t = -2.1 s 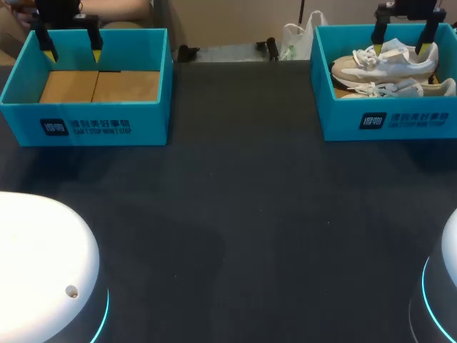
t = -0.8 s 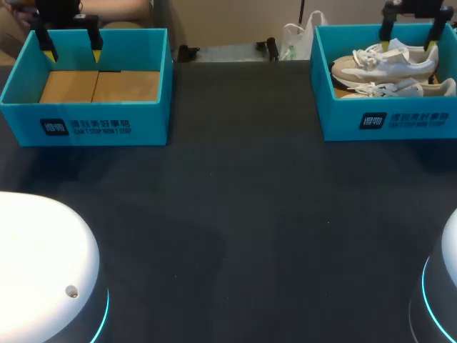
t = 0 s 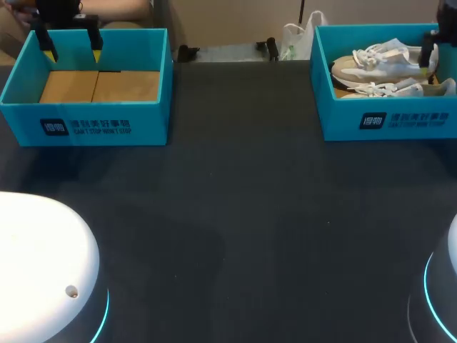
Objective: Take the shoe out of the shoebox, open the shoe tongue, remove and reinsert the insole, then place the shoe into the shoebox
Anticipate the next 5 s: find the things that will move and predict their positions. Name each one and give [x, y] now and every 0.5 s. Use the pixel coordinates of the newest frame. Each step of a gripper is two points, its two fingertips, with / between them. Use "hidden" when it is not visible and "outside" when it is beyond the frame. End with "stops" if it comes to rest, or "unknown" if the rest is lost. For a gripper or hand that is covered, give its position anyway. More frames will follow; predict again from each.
white sneaker: [399, 98] [399, 98] [399, 98] [399, 97] [399, 95] [401, 81] [400, 60] [399, 40] [399, 33] [395, 39] [376, 54]
robot's right gripper: [426, 75]/outside [438, 82]/outside [442, 92]/outside [440, 100]/outside [448, 104]/[454, 104] outside outside outside outside outside [446, 51]/[452, 49]

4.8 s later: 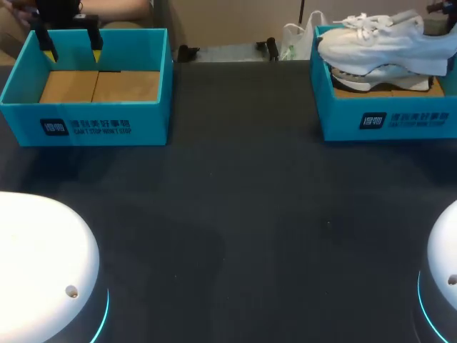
white sneaker: [388, 46] [357, 66] [320, 100] [283, 141] [252, 179] [251, 179] [249, 186] [245, 201] [241, 217] stops
robot's right gripper: outside [426, 65]/[432, 64] [395, 95]/[401, 94] [363, 136]/[370, 134] [336, 171]/[343, 170] [333, 171]/[340, 169] [329, 180]/[336, 178] [315, 199]/[321, 197] [311, 207]/[316, 206] [310, 212]/[315, 211] [299, 211]/[320, 205]

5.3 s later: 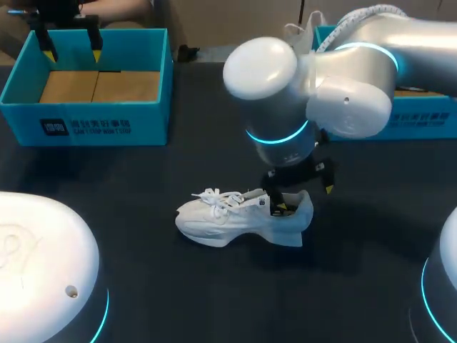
robot's right gripper: [287, 205]/[324, 192] [276, 198]/[307, 171] [285, 210]/[299, 173] [288, 212]/[292, 172] [306, 215]/[303, 177] [340, 216]/[334, 179] [342, 221]/[337, 185] [342, 224]/[339, 190] [339, 232]/[336, 198] [338, 231]/[335, 197] [325, 230]/[324, 197]

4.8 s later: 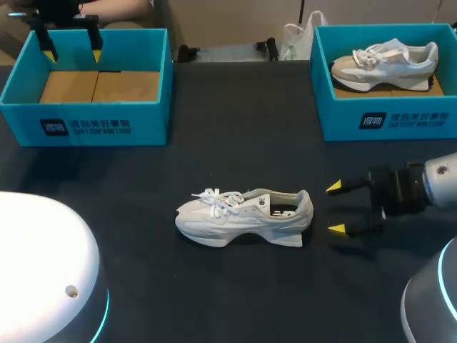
robot's left gripper: [59, 60]/[96, 60] [59, 60]/[96, 60] [59, 60]/[96, 60] [59, 60]/[96, 60] [59, 60]/[96, 60] [59, 60]/[96, 60] [60, 61]/[97, 60] [82, 76]/[121, 71] [117, 97]/[157, 95] [150, 116]/[191, 117] [186, 132]/[227, 134]
robot's right gripper: [332, 229]/[329, 196] [313, 232]/[314, 200] [296, 235]/[298, 203] [285, 238]/[286, 206] [284, 234]/[283, 206] stops

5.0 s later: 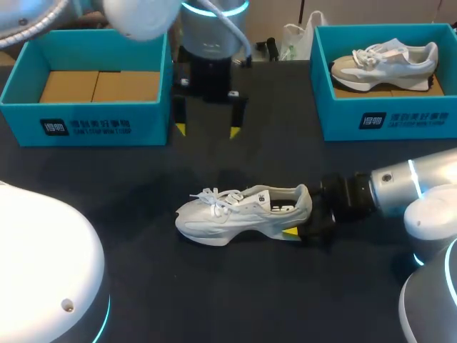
robot's left gripper: [186, 132]/[227, 134] [215, 154]/[256, 157] [238, 172]/[277, 176] [246, 185]/[284, 190] [243, 192]/[279, 199] [234, 199]/[269, 207] [226, 194]/[256, 203] [234, 200]/[246, 204] [231, 195]/[233, 196] [206, 194]/[216, 198] [175, 195]/[209, 206]

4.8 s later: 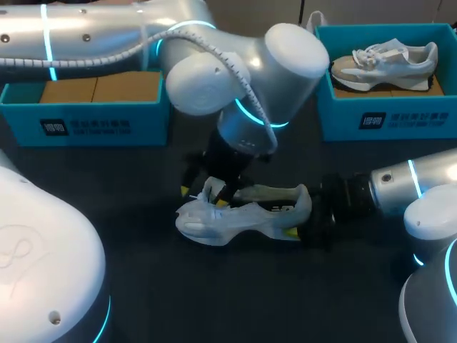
robot's left gripper: [187, 194]/[212, 203] [164, 198]/[199, 208] [161, 200]/[196, 210] [167, 180]/[204, 193] [185, 149]/[221, 167] [190, 132]/[213, 159] [210, 137]/[213, 161] [225, 154]/[224, 155] [242, 172]/[242, 172] [251, 180]/[251, 181] [251, 180]/[251, 181]

